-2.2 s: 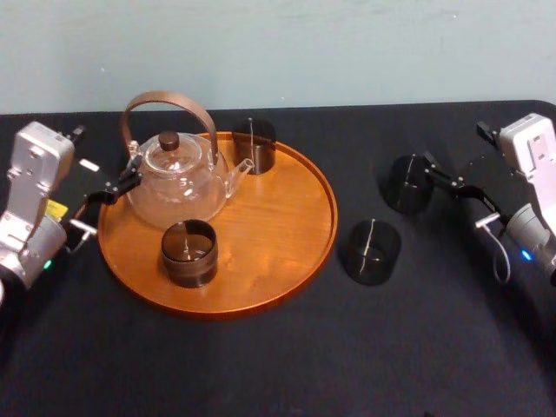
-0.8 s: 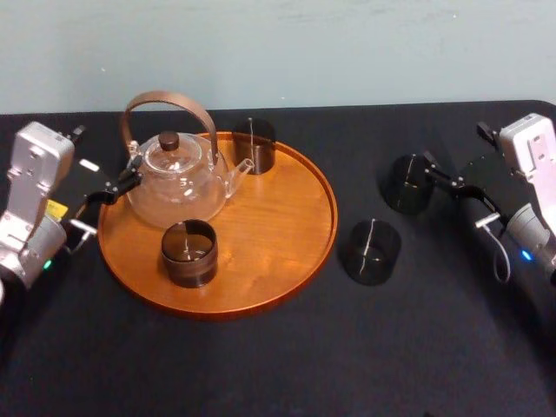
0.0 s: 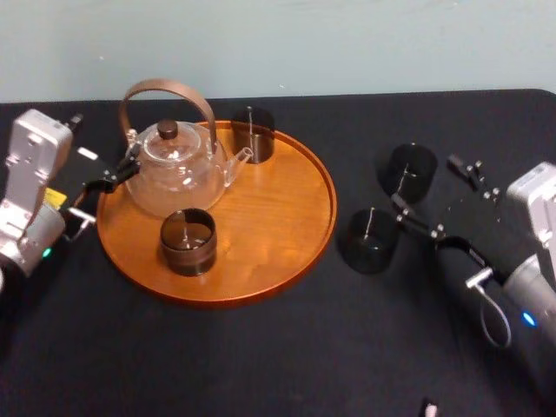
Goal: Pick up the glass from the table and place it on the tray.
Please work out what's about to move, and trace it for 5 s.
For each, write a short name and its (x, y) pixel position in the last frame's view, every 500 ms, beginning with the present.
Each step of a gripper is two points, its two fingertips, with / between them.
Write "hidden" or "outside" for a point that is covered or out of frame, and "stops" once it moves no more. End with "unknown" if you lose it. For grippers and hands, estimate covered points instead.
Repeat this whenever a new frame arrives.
smoky glass cup: (371, 241) (372, 237) (372, 237) (372, 237) (372, 236) (372, 234) (374, 229) (374, 229) (373, 227) (358, 219) (325, 209)
robot's right gripper: (397, 189)/(448, 155) (381, 229)/(430, 196) (377, 241)/(423, 211) (369, 250)/(413, 221) (362, 248)/(405, 220) (351, 235)/(392, 207) (347, 229)/(387, 203) (348, 228)/(385, 204) (349, 229)/(385, 204) (335, 217)/(371, 190) (297, 210)/(332, 179)

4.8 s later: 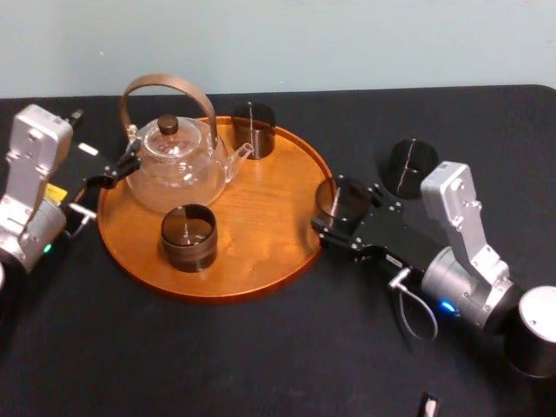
smoky glass cup: (341, 209) (303, 207) (274, 210) (260, 217) (257, 227) stops
robot's right gripper: (313, 212)/(348, 182) (273, 211)/(308, 179) (248, 217)/(280, 184) (235, 224)/(266, 192) (232, 233)/(263, 202) (232, 233)/(263, 203) (232, 235)/(266, 201) (243, 241)/(278, 207) (280, 248)/(317, 213) (365, 223)/(409, 197) (413, 201)/(458, 183)

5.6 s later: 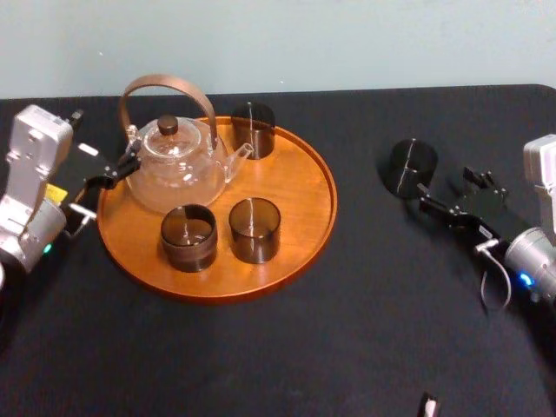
smoky glass cup: (411, 169) (411, 169) (411, 169) (410, 169) (409, 169) (409, 169) (409, 169) (411, 169) (412, 169) (412, 164) (391, 156)
robot's right gripper: (421, 182)/(465, 166) (405, 172)/(448, 155) (394, 166)/(435, 148) (384, 165)/(424, 146) (385, 165)/(425, 146) (388, 164)/(423, 146) (388, 164)/(423, 147) (387, 164)/(423, 147) (390, 164)/(426, 147) (390, 161)/(426, 142) (370, 153)/(407, 131)

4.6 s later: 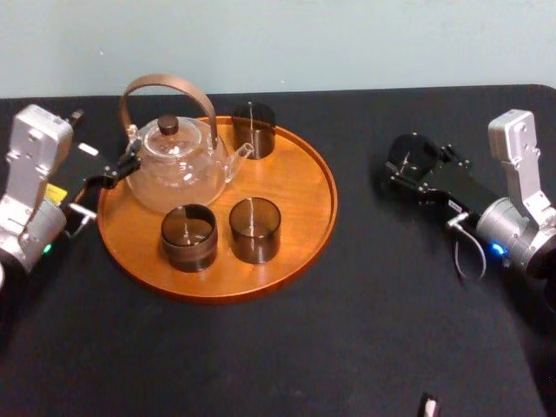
smoky glass cup: (412, 163) (382, 155) (337, 151) (306, 156) (297, 164) (297, 170) (295, 173) stops
robot's right gripper: (389, 159)/(425, 140) (364, 153)/(400, 131) (313, 152)/(347, 126) (281, 157)/(313, 130) (276, 166)/(307, 140) (276, 170)/(306, 144) (275, 171)/(307, 143) (275, 173)/(309, 144) (292, 185)/(327, 158) (328, 185)/(365, 157) (381, 167)/(424, 141)

